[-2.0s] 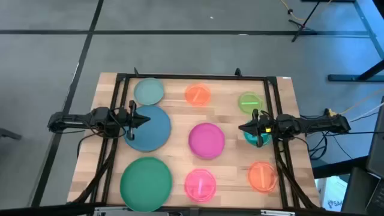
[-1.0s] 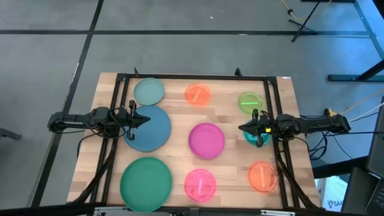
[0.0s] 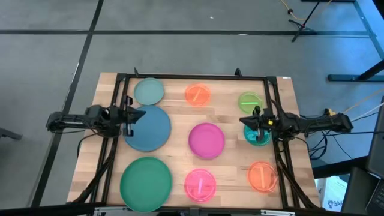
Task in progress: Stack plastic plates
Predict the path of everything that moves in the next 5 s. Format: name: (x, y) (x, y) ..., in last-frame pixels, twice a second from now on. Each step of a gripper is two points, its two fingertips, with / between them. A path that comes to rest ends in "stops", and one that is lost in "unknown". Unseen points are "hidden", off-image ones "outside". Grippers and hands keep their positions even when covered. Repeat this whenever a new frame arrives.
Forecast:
large green plate: (146, 184) (146, 184) (146, 184) (146, 184) (146, 184) (146, 184) (145, 185) (150, 162) (150, 136) (146, 130) (146, 129)
robot's left gripper: (146, 112)/(146, 112) (154, 115)/(154, 115) (157, 123)/(155, 128) (157, 145)/(155, 150) (153, 154)/(152, 159) (151, 157)/(150, 161) (151, 160)/(150, 161) (152, 139)/(152, 139) (139, 109)/(139, 109) (137, 107)/(137, 108) (136, 106)/(137, 108)
robot's right gripper: (239, 120)/(239, 120) (220, 123)/(220, 122) (200, 142)/(200, 142) (201, 156)/(201, 155) (202, 157)/(202, 156) (202, 157)/(201, 157) (201, 157)/(201, 156) (201, 155)/(201, 154) stops

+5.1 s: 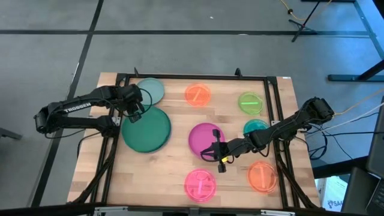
magenta plate: (206, 140) (206, 140) (206, 140) (207, 141) (208, 141) (210, 143) (204, 134) (201, 133) (196, 133) (184, 134) (161, 128)
robot's left gripper: (136, 105)/(137, 108) (153, 104)/(154, 108) (175, 118)/(175, 122) (183, 121)/(184, 125) (183, 122)/(184, 126) (182, 123)/(183, 127) (185, 121)/(186, 126) (189, 122)/(190, 127) (190, 121)/(190, 122) (183, 123)/(184, 123) (154, 111)/(154, 111)
robot's right gripper: (201, 153)/(201, 153) (203, 146)/(203, 145) (213, 133)/(217, 126) (221, 130)/(225, 126) (221, 133)/(224, 130) (219, 128)/(220, 128) (215, 119)/(215, 119) (212, 118)/(212, 118) (210, 119)/(211, 118) (214, 124)/(217, 119) (214, 125)/(218, 120)

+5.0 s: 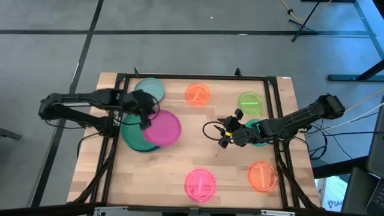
magenta plate: (161, 128) (143, 121) (142, 125) stops
pale teal plate: (149, 91) (149, 91) (149, 91) (149, 91) (149, 91) (149, 91) (150, 90) (153, 84) (152, 93) (147, 113) (144, 123)
robot's left gripper: (154, 111)/(154, 111) (138, 107)/(138, 107) (137, 108)/(138, 110) (151, 93)/(153, 97) (163, 91)/(165, 94) (164, 92)/(167, 95) (164, 94)/(166, 96) (163, 93)/(163, 93) (156, 102)/(156, 102) (150, 128)/(150, 128) (147, 137)/(148, 137)
robot's right gripper: (214, 125)/(218, 120) (213, 124)/(216, 119) (213, 123)/(216, 117) (212, 118)/(215, 113) (211, 107)/(215, 102) (211, 101)/(214, 96) (209, 104)/(213, 99) (209, 105)/(213, 100) (209, 106)/(212, 101) (206, 110)/(209, 105) (206, 110)/(209, 105)

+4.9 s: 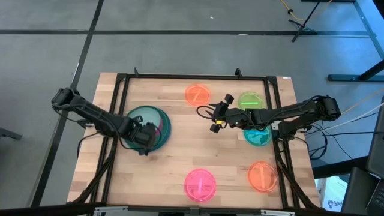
translucent pink plate: (200, 185) (200, 185) (200, 185) (200, 185) (201, 185) (203, 184) (206, 180) (202, 162) (200, 154) stops
robot's left gripper: (148, 137)/(148, 137) (147, 136)/(148, 139) (166, 140)/(167, 146) (172, 141)/(173, 146) (174, 140)/(174, 145) (175, 138)/(175, 144) (175, 138)/(175, 143) (175, 136)/(176, 141) (183, 143)/(183, 149) (186, 144)/(186, 149) (186, 141)/(187, 146)
robot's right gripper: (206, 110)/(209, 105) (206, 111)/(209, 105) (206, 130)/(207, 124) (208, 164)/(208, 158) (209, 172)/(209, 167) (207, 171)/(207, 166) (207, 166)/(207, 165) (206, 149)/(206, 149) (204, 139)/(204, 139) (204, 141)/(205, 135) (205, 141)/(208, 136)

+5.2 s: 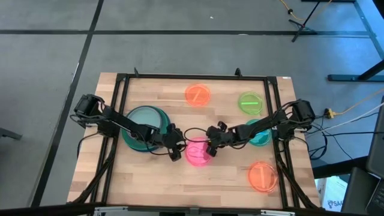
translucent pink plate: (199, 152) (200, 150) (200, 148) (201, 146) (201, 145) (202, 145) (202, 144) (197, 144) (194, 145) (192, 144) (177, 135)
robot's left gripper: (186, 141)/(187, 146) (187, 141)/(188, 146) (187, 141)/(188, 145) (186, 138)/(187, 143) (186, 134)/(187, 138) (190, 134)/(190, 139) (189, 135)/(190, 139) (188, 133)/(189, 138) (187, 136)/(188, 139) (187, 136)/(187, 137) (169, 126)/(169, 126)
robot's right gripper: (206, 141)/(208, 136) (206, 142)/(207, 138) (207, 138)/(207, 137) (208, 135)/(208, 135) (209, 133)/(209, 133) (210, 131)/(210, 131) (209, 132)/(209, 132) (203, 133)/(203, 133) (201, 132)/(201, 132) (201, 135)/(202, 133) (212, 139)/(214, 133)

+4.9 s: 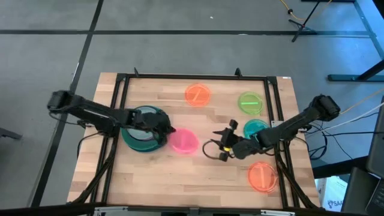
translucent pink plate: (183, 141) (155, 119) (144, 122) stops
robot's left gripper: (176, 130)/(176, 131) (144, 108)/(144, 108) (137, 112)/(137, 113) (136, 109)/(139, 112) (161, 105)/(162, 109) (179, 112)/(179, 116) (189, 109)/(189, 113) (189, 100)/(189, 104) (189, 99)/(188, 103) (189, 99)/(188, 103) (189, 102)/(189, 102)

